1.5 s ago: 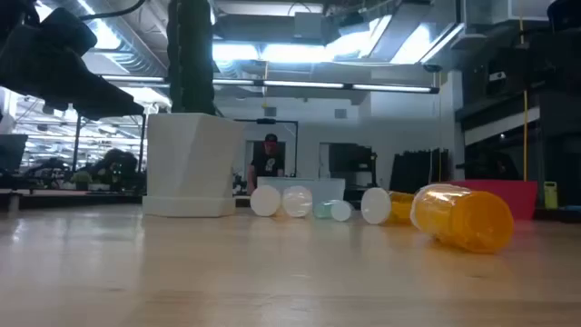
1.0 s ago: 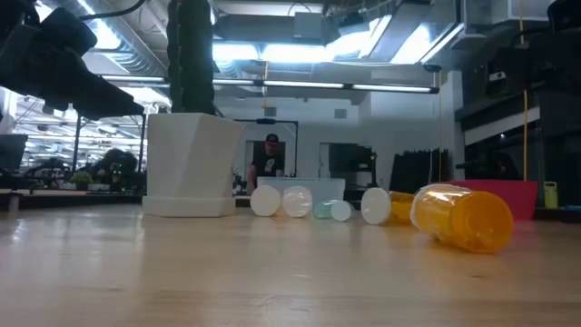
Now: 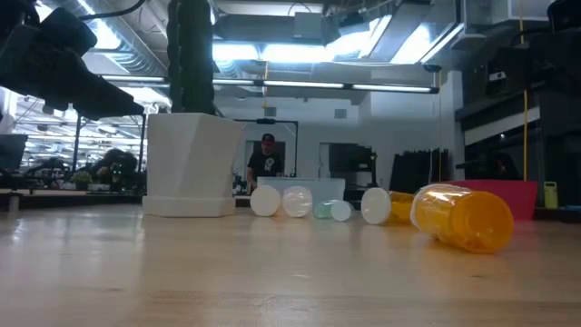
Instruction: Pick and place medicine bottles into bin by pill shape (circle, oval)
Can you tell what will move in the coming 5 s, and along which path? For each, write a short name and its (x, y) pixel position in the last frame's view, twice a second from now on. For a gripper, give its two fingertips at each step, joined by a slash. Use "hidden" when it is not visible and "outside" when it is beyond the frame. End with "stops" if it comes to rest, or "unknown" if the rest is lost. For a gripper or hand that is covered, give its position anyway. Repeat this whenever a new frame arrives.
robot's right gripper: (535, 40)/(499, 53) (534, 40)/(499, 53) (534, 40)/(499, 52) (526, 33)/(492, 50) (499, 9)/(473, 32) (476, 22)/(458, 42) (462, 30)/(453, 47) (437, 107)/(439, 117) (422, 174)/(431, 179) (419, 206)/(429, 207) (425, 222)/(435, 222)

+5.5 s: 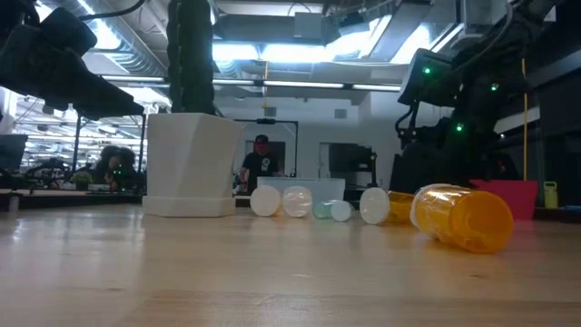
small pale yellow pill bottle: hidden (422, 184) (417, 126) (403, 111) (380, 113) (344, 130) (333, 157) (323, 184) (314, 205) stops
robot's left gripper: (142, 112)/(133, 105) (142, 112)/(133, 105) (144, 106)/(136, 95) (153, 81)/(151, 65) (151, 90)/(147, 79) (151, 90)/(147, 78) (151, 90)/(147, 78) (151, 90)/(147, 79) (147, 84)/(135, 64) (163, 73)/(148, 45) (220, 20)/outside
robot's right gripper: (425, 222)/(432, 221) (419, 193)/(425, 192) (414, 124)/(421, 123) (399, 117)/(405, 117) (359, 107)/(364, 109) (330, 134)/(335, 136) (319, 156)/(324, 158) (314, 155)/(324, 158) (307, 124)/(315, 130) (322, 101)/(328, 109) (325, 108)/(332, 115)

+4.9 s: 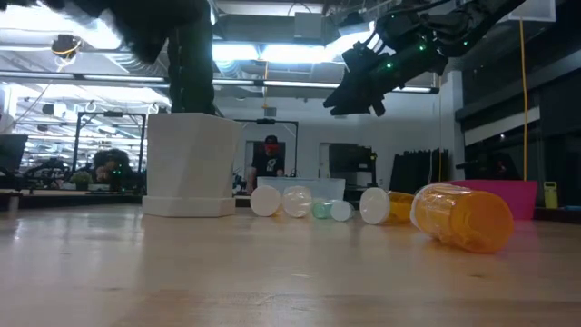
robot's left gripper: (202, 20)/outside (277, 66)/(283, 45) (277, 127)/(288, 120) (280, 120)/(293, 111) (280, 118)/(292, 111) (277, 138)/(292, 143) (271, 159)/(288, 169) (279, 170)/(292, 180) (226, 70)/(221, 59) (188, 110)/(187, 112) (191, 109)/(190, 112)
robot's right gripper: (324, 107)/(331, 114) (348, 102)/(353, 108) (347, 103)/(351, 112) (345, 100)/(348, 110) (352, 114)/(355, 125) (344, 118)/(348, 129) (318, 157)/(324, 166) (305, 164)/(311, 172) (301, 158)/(308, 167) (284, 133)/(291, 144) (287, 136)/(291, 140)

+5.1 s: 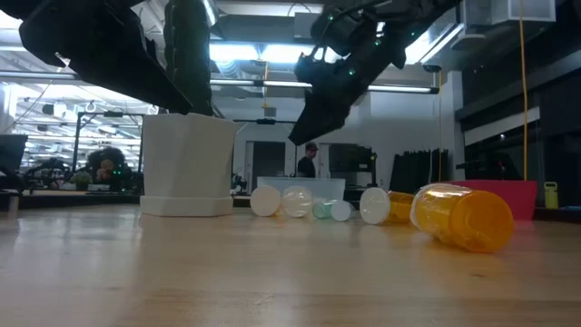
orange pill bottle with white cap: (297, 202) (297, 202) (297, 202) (297, 202) (303, 202) (305, 202) (304, 202) (304, 202) (308, 197) (312, 192) (330, 178)
robot's right gripper: (291, 139)/(295, 144) (287, 137)/(293, 141) (281, 131)/(292, 140) (290, 179)/(312, 187) (290, 193)/(310, 199) (308, 153)/(310, 154) (326, 172)/(309, 165) (321, 183)/(301, 173) (319, 209)/(297, 195) (316, 208)/(306, 201) (318, 180)/(318, 175)

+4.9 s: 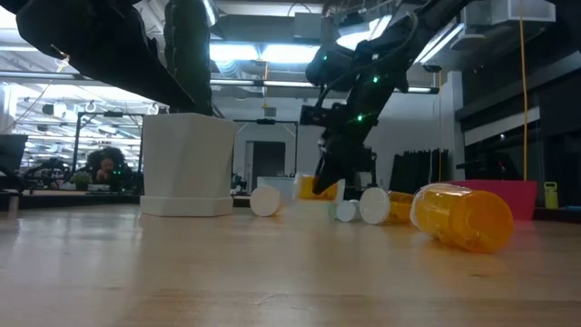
orange pill bottle with white cap: (316, 187) (386, 142) (446, 121) (471, 131) hidden hidden hidden hidden hidden hidden hidden
robot's right gripper: (315, 191)/(314, 185) (376, 139)/(379, 132) (440, 115)/(449, 106) (474, 158)/(482, 148) (473, 168)/(483, 155) (457, 174)/(469, 161) (364, 147)/(376, 155) (366, 123)/(366, 142) (393, 128)/(380, 144) (399, 171)/(384, 174) (405, 221)/(388, 217)

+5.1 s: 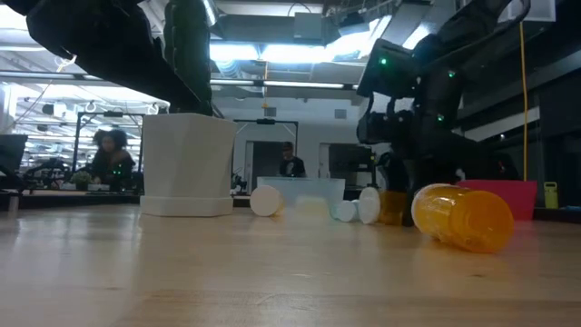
orange pill bottle with white cap: (389, 207) (389, 206) (391, 206) (393, 175) (414, 140) (447, 112) (474, 118) (480, 143) (494, 178) hidden hidden
robot's right gripper: (405, 227)/(389, 223) (396, 222)/(384, 219) (393, 220)/(388, 220) (399, 192)/(394, 186) (417, 145)/(410, 139) (448, 117)/(446, 110) (477, 136)/(489, 130) (472, 146)/(486, 139) (471, 151)/(488, 145) (448, 149)/(466, 148) (394, 139)/(406, 147)

